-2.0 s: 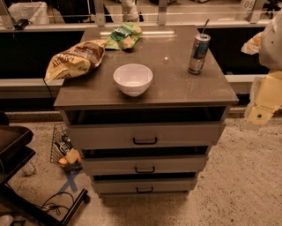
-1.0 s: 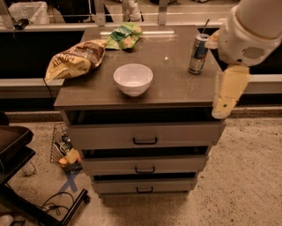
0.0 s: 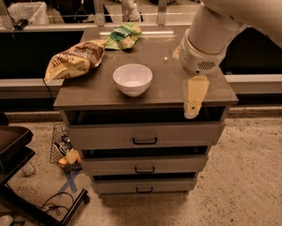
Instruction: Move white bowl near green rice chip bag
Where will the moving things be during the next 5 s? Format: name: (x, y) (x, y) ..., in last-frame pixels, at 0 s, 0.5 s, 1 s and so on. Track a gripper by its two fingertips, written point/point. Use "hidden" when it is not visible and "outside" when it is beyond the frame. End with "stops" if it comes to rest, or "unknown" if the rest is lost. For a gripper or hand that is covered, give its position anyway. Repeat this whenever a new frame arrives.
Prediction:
white bowl: (133, 79) (133, 79) (133, 79) (133, 79) (133, 79) (132, 82) (129, 88) (127, 88) (126, 88) (130, 81) (143, 63)
robot gripper: (190, 117)/(173, 56) (180, 116)/(164, 57) (171, 116)/(154, 59) (162, 116)/(145, 61) (152, 117)/(138, 67) (142, 115)/(133, 77) (133, 106)/(131, 98) (131, 107)/(130, 99) (131, 105)/(130, 98) (135, 97)/(134, 90) (148, 77)/(147, 71)

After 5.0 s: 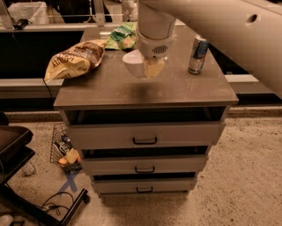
white bowl: (143, 63) (155, 33) (168, 4) (163, 2) (156, 0) (149, 8) (147, 22) (148, 35) (149, 39) stops
robot gripper: (148, 77)/(147, 71) (159, 46)/(158, 40) (171, 16)/(169, 10) (166, 15)/(164, 9) (159, 10)/(159, 5) (154, 21)/(153, 16) (152, 36)/(151, 31) (151, 47)/(150, 42) (151, 52)/(150, 47) (151, 54)/(151, 49) (152, 55)/(151, 50)

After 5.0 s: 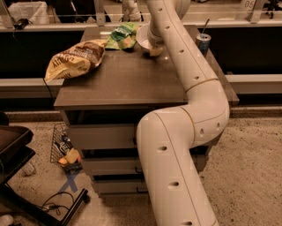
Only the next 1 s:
robot gripper: (152, 55)/(151, 50) (153, 58)/(151, 46) (156, 65)/(152, 38)

